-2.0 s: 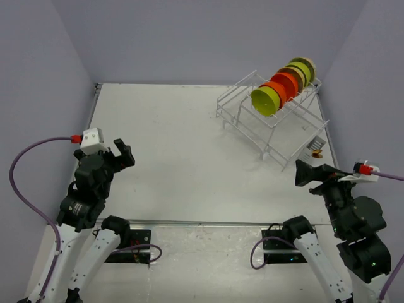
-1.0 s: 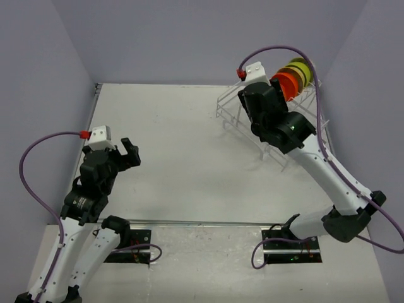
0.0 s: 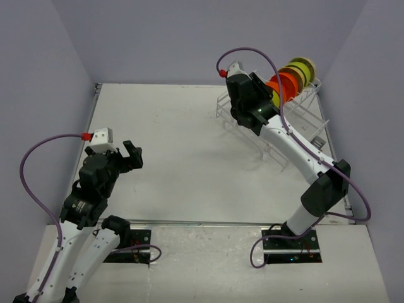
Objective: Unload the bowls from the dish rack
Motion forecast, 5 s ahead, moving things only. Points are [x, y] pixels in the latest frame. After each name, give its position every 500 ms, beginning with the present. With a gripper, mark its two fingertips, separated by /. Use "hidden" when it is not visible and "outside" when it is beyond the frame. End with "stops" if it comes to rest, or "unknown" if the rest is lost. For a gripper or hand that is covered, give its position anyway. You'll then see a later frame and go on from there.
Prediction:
lime green bowl: [266, 101] [266, 100] [266, 99] [265, 96] [251, 95] [195, 120] [166, 141] [166, 147] stops
robot's left gripper: [116, 151]/[140, 148] [117, 151]/[141, 148] [119, 151]/[143, 149] [120, 151]/[144, 149] [121, 151]/[145, 149] [110, 152]/[135, 148] [97, 156]/[122, 148] [99, 155]/[124, 148] [115, 153]/[140, 149] stops
robot's right gripper: [264, 93]/[271, 88] [272, 92]/[275, 90] [276, 92]/[276, 91] [275, 89]/[275, 89] [265, 90]/[265, 90] [206, 102]/[206, 102] [178, 146]/[178, 145] [174, 143]/[184, 140] [263, 89]/[282, 85] [269, 100]/[279, 93] [281, 92]/[284, 91]

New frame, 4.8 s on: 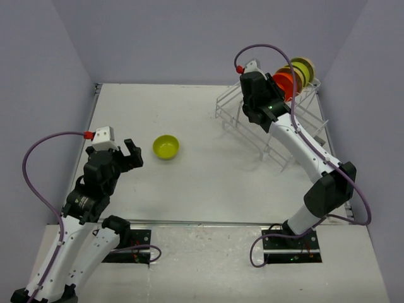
orange bowl: [271, 96] [272, 95] [276, 90] [242, 109] [208, 129] [205, 138] [210, 148] [215, 155] stops
robot's left gripper: [115, 153]/[139, 149] [115, 153]/[139, 149] [112, 153]/[136, 148] [138, 132]/[160, 133] [173, 123]/[194, 128] [184, 133]/[185, 133] [198, 152]/[198, 152] [197, 150]/[208, 154] [187, 135]/[211, 144] [147, 153]/[171, 161] [144, 154]/[169, 161]
robot's right gripper: [278, 94]/[283, 91] [285, 91]/[285, 90] [288, 87]/[289, 87] [266, 88]/[266, 88] [218, 128]/[219, 128] [208, 136]/[217, 134] [254, 135]/[282, 135] [262, 134]/[290, 132] [278, 88]/[285, 86] [288, 76]/[295, 71] [292, 75]/[294, 74]

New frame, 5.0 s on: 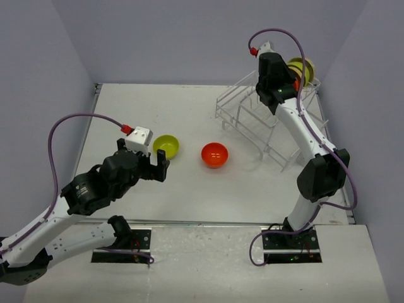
orange bowl: [285, 85] [285, 84] [285, 81] [256, 95] [228, 118] [218, 133] [213, 148] [215, 152] stops
robot's left gripper: [144, 154]/[168, 161] [139, 152]/[164, 158] [140, 151]/[166, 157] [157, 134]/[183, 138] [193, 122]/[214, 126] [205, 128]/[205, 128] [201, 145]/[201, 145] [204, 150]/[204, 150] [202, 150]/[204, 150] [188, 137]/[205, 138] [140, 147]/[165, 148]
robot's right gripper: [293, 75]/[294, 74] [295, 80]/[295, 80] [296, 75]/[296, 75] [290, 75]/[291, 75] [239, 122]/[240, 122] [232, 134]/[237, 134] [255, 133]/[274, 134] [251, 138]/[271, 138] [252, 138]/[273, 138] [257, 125]/[281, 125] [284, 73]/[304, 68]

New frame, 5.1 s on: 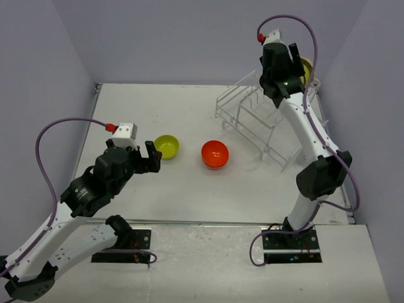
blue and yellow patterned bowl: [290, 81] [289, 81] [289, 78] [294, 73] hidden [248, 84] [206, 131] [195, 146] [184, 177] [187, 181] [187, 181]
robot's left gripper: [136, 151]/[161, 153] [135, 155]/[160, 158] [136, 154]/[160, 157] [135, 154]/[160, 157] [136, 154]/[160, 157] [157, 130]/[181, 133] [174, 123]/[194, 127] [184, 139]/[185, 139] [171, 177]/[171, 177] [173, 175]/[181, 176] [151, 153]/[173, 154]
robot's right gripper: [285, 71]/[303, 65] [293, 71]/[299, 68] [300, 73]/[301, 72] [302, 72]/[303, 71] [304, 66]/[305, 66] [260, 87]/[260, 87] [214, 139]/[214, 139] [205, 143]/[217, 142] [225, 141]/[245, 140] [238, 141]/[259, 141] [265, 111]/[292, 110]

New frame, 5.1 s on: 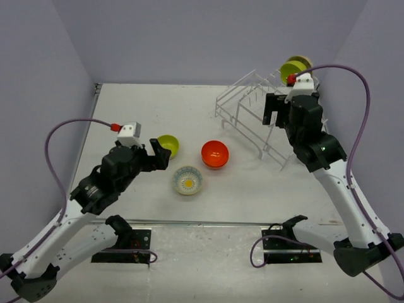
lime green bowl: [294, 74] [294, 74] [294, 74] [294, 74] [293, 72] [288, 68] [268, 68] [205, 105] [180, 130] [171, 133] [159, 135]
robot's left gripper: [147, 151]/[170, 151] [120, 155]/[146, 153] [125, 154]/[150, 154] [127, 154]/[152, 155] [127, 154]/[152, 154] [126, 154]/[151, 153] [127, 152]/[152, 152] [146, 114]/[171, 113] [166, 124]/[167, 124] [157, 131]/[158, 131] [148, 139]/[149, 139]
robot's right gripper: [268, 108]/[296, 107] [285, 69]/[307, 61] [294, 67]/[306, 59] [302, 66]/[304, 65] [305, 67]/[306, 67] [302, 62]/[302, 61] [286, 58]/[287, 57] [205, 112]/[206, 111] [188, 127]/[189, 127] [196, 130]/[217, 128] [222, 149]/[240, 143]

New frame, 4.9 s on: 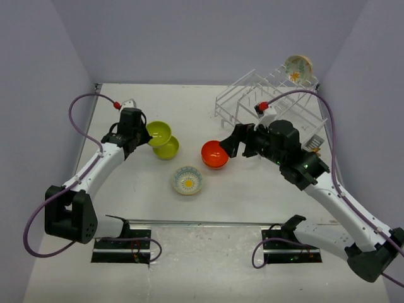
lime green bowl: [158, 134] [163, 140] [166, 141] [167, 143] stops
cream floral bowl: [299, 69] [299, 69] [299, 69] [299, 69] [299, 69] [299, 69] [299, 69] [299, 69] [299, 66] [302, 62] [276, 62]
robot's left gripper: [147, 136]/[147, 136] [154, 143]/[155, 143] [156, 143]/[157, 142] [156, 143]/[158, 142] [152, 143]/[161, 140] [133, 138]/[154, 132] [114, 149]/[138, 144] [119, 151]/[143, 147] [122, 151]/[145, 148] [122, 151]/[145, 148] [128, 148]/[150, 145]
robot's right gripper: [221, 143]/[240, 139] [223, 162]/[237, 150] [221, 168]/[233, 155] [221, 170]/[232, 156] [221, 167]/[234, 154] [229, 132]/[252, 127] [285, 62]/[312, 57] [297, 67]/[312, 57] [313, 58]/[313, 58] [316, 57]/[316, 57] [306, 57]/[307, 57]

